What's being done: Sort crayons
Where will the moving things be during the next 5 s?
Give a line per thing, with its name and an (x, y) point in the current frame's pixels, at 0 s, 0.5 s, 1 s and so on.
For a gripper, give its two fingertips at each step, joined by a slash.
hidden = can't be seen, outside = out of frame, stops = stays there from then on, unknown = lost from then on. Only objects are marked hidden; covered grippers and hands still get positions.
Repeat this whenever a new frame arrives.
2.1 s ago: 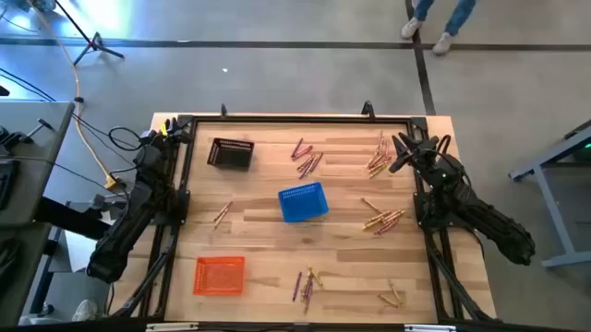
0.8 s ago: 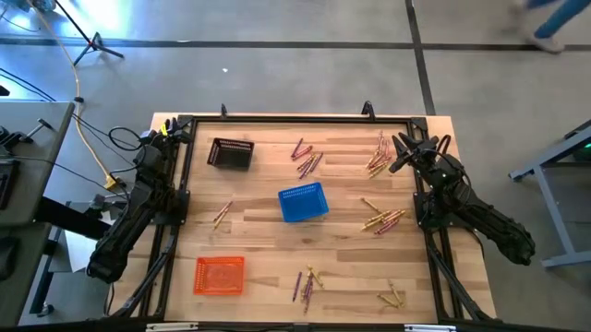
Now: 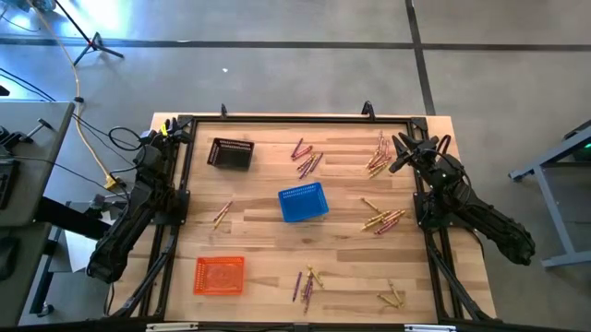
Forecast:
robot's right gripper: (393, 136)/(398, 133) (393, 136)/(398, 133) (393, 136)/(398, 133) (393, 136)/(398, 133) (393, 136)/(398, 133) (393, 136)/(398, 133) (396, 133)/(400, 130) (416, 119)/(419, 118) (419, 118)/(422, 117) (411, 116)/(415, 116) (393, 123)/(399, 124)

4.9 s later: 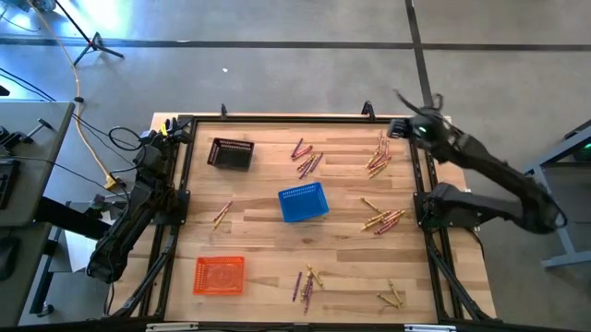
yellow crayon: (374, 158) (374, 158) (374, 158) (369, 158) (362, 157) (358, 154) stops
yellow crayon: (378, 172) (378, 172) (378, 172) (378, 172) (378, 172) (378, 172) (378, 172) (378, 172) (383, 176) (386, 182) (387, 184)
pink crayon: (386, 150) (386, 150) (386, 150) (386, 150) (386, 150) (386, 150) (386, 150) (387, 150) (400, 155) (405, 159) (406, 160)
robot's right gripper: (398, 122)/(404, 123) (389, 137)/(394, 137) (388, 144)/(393, 144) (384, 149)/(389, 149) (384, 148)/(389, 147) (384, 148)/(389, 149) (385, 151)/(386, 151) (386, 152)/(386, 152) (387, 150)/(387, 150) (388, 155)/(388, 155) (375, 159)/(375, 159)

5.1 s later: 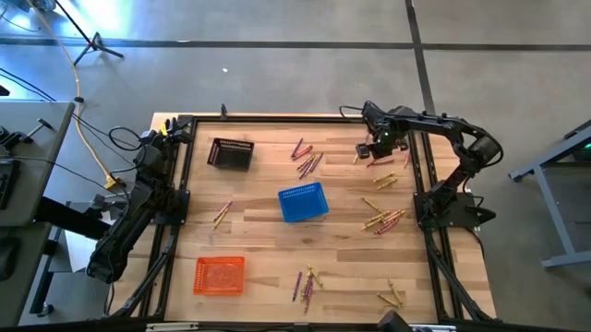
yellow crayon: (357, 154) (357, 154) (357, 154) (357, 154) (357, 154) (357, 154) (357, 154) (353, 152) (341, 147) (329, 157) (321, 176)
robot's right gripper: (375, 159)/(375, 159) (360, 164)/(360, 164) (346, 156)/(346, 156) (345, 151)/(355, 152) (352, 153)/(360, 156) (352, 158)/(359, 160) (355, 159)/(359, 160) (353, 157)/(354, 157) (339, 154)/(339, 154) (333, 162)/(334, 161) (327, 184)/(327, 183)

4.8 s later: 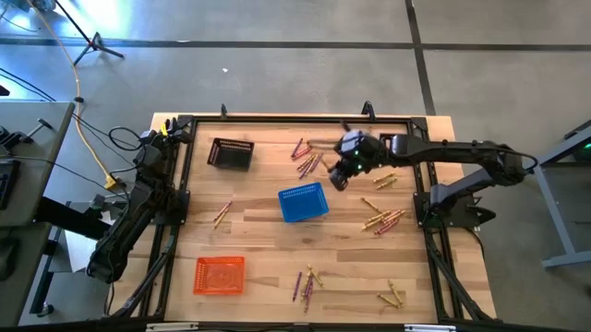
yellow crayon: (328, 169) (308, 190) (305, 204) (299, 209) stops
yellow crayon: (371, 205) (371, 205) (371, 205) (371, 205) (371, 205) (371, 205) (371, 205) (366, 203) (347, 189) (331, 197) (314, 206)
robot's right gripper: (329, 173)/(330, 172) (311, 197)/(312, 197) (306, 208)/(308, 206) (317, 207)/(324, 202) (362, 204)/(371, 199) (364, 207)/(373, 202) (364, 207)/(372, 203) (367, 206)/(368, 205) (341, 181)/(342, 181) (313, 189)/(314, 188) (309, 193)/(312, 190)

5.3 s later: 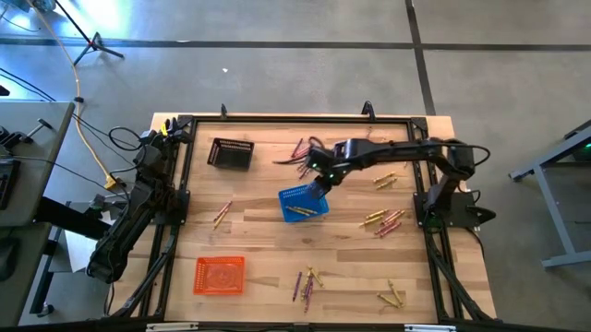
robot's right gripper: (322, 186)/(327, 182) (368, 165)/(373, 161) (384, 171)/(388, 166) (367, 168)/(371, 164) (365, 155)/(371, 155) (370, 154)/(375, 155) (366, 158)/(371, 160) (370, 156)/(374, 158) (376, 157)/(381, 159) (374, 158)/(378, 160) (374, 160)/(374, 160)

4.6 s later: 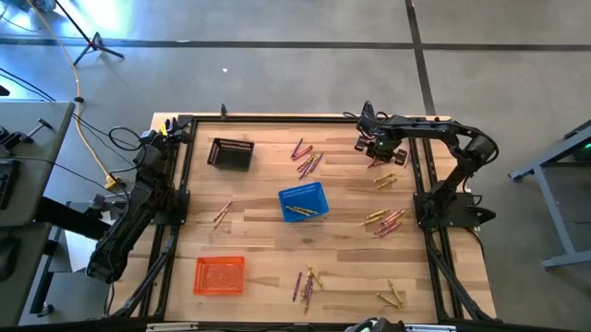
pink crayon: (375, 160) (375, 160) (363, 154) (325, 147) (283, 144) (264, 140) (261, 137) stops
robot's left gripper: (171, 120)/(175, 119) (171, 120)/(175, 119) (171, 120)/(175, 119) (171, 120)/(175, 119) (171, 120)/(175, 119) (171, 120)/(175, 119) (171, 120)/(175, 119) (172, 120)/(175, 118) (189, 121)/(190, 119) (201, 123)/(200, 123) (227, 140)/(227, 140)
robot's right gripper: (373, 159)/(378, 160) (374, 160)/(374, 161) (365, 153)/(366, 153) (322, 142)/(323, 142) (278, 144)/(278, 144) (259, 136)/(260, 136) (260, 135)/(260, 135) (260, 134)/(260, 134) (260, 134)/(260, 134) (261, 136)/(262, 136) (258, 132)/(258, 132)

